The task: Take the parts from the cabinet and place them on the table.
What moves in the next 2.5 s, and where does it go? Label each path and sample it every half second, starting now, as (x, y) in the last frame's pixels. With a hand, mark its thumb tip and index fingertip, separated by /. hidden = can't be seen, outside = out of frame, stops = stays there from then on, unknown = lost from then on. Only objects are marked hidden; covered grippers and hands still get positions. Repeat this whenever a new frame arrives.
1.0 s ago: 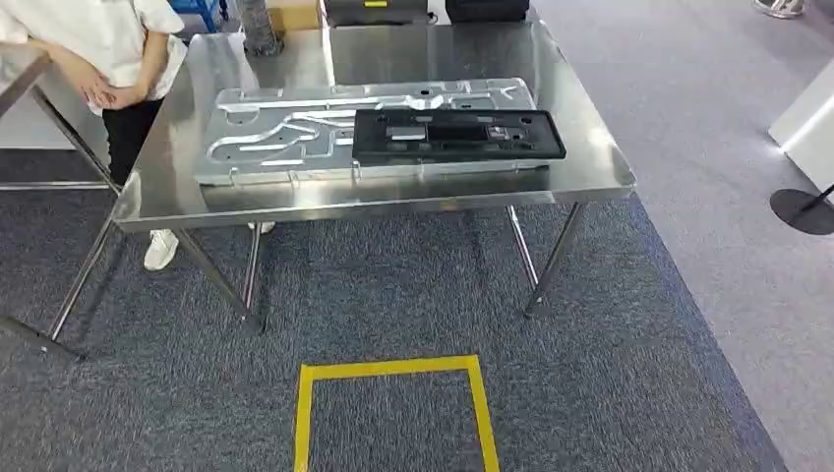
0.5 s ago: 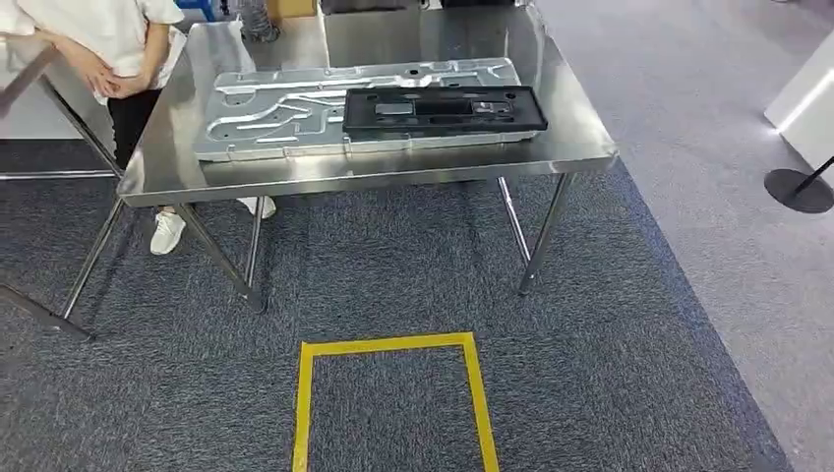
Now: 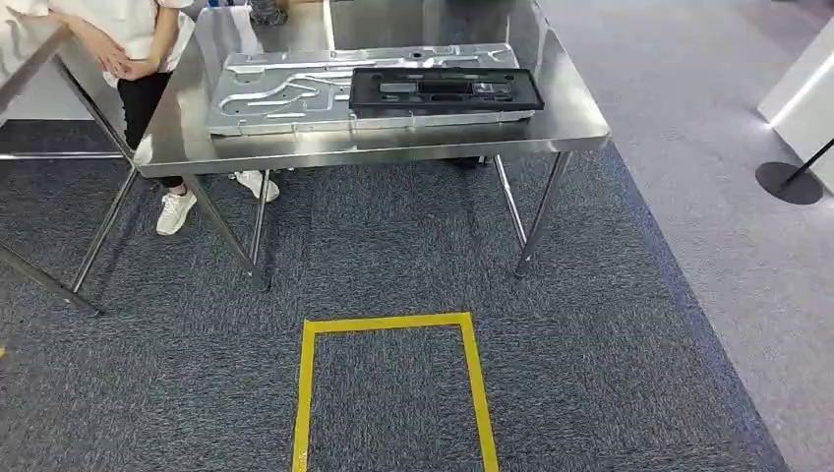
human hand on the left: (128, 60)/(125, 72) (132, 48)/(126, 61) (137, 42)/(132, 53) (148, 47)/(142, 58) (158, 53)/(152, 63) (167, 57)/(160, 67)
human hand on the right: (124, 61)/(115, 73) (125, 50)/(117, 63) (133, 43)/(125, 55) (146, 48)/(139, 60) (158, 52)/(152, 65) (168, 56)/(163, 69)

